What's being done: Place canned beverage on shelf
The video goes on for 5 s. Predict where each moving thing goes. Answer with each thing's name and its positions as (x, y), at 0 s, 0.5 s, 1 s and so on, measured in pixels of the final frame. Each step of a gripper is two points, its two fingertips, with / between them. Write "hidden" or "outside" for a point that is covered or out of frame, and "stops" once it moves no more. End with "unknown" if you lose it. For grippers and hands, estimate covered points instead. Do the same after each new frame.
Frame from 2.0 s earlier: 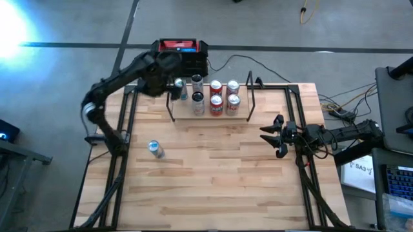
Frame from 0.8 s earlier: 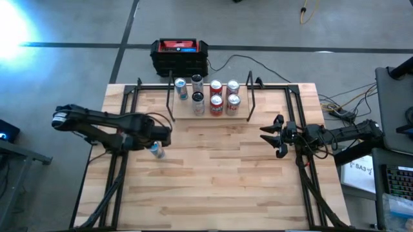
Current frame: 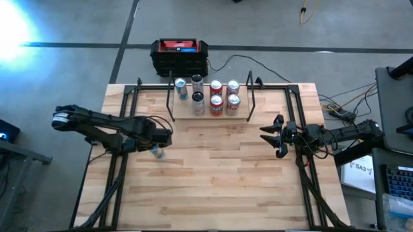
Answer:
slim blue and silver can: (156, 150) (160, 145) (171, 133) (175, 122) (179, 113) (181, 108) stops
robot's left gripper: (151, 148)/(161, 146) (156, 147)/(164, 147) (166, 130)/(175, 133) (174, 116)/(183, 118) (175, 107)/(183, 110) (176, 101)/(184, 104) stops

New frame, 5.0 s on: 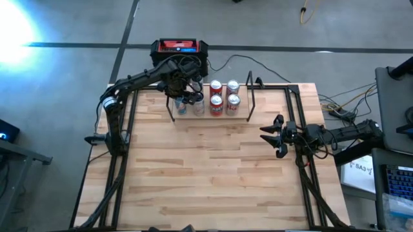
robot's left gripper: (177, 99)/(184, 102) (178, 98)/(186, 102) (174, 98)/(185, 102) (168, 96)/(179, 100) (159, 107)/(170, 112) (161, 125)/(172, 131) (200, 132)/(206, 144) (191, 126)/(198, 138) (171, 114)/(177, 124) (160, 111)/(166, 120) (157, 112)/(163, 121)

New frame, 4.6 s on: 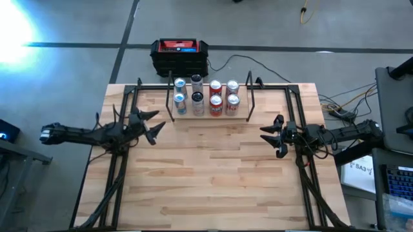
robot's right gripper: (258, 137)/(258, 131) (258, 137)/(258, 131) (258, 137)/(258, 131) (258, 137)/(258, 131) (258, 137)/(258, 131) (262, 130)/(262, 124) (269, 109)/(271, 104) (270, 105)/(273, 100) stops

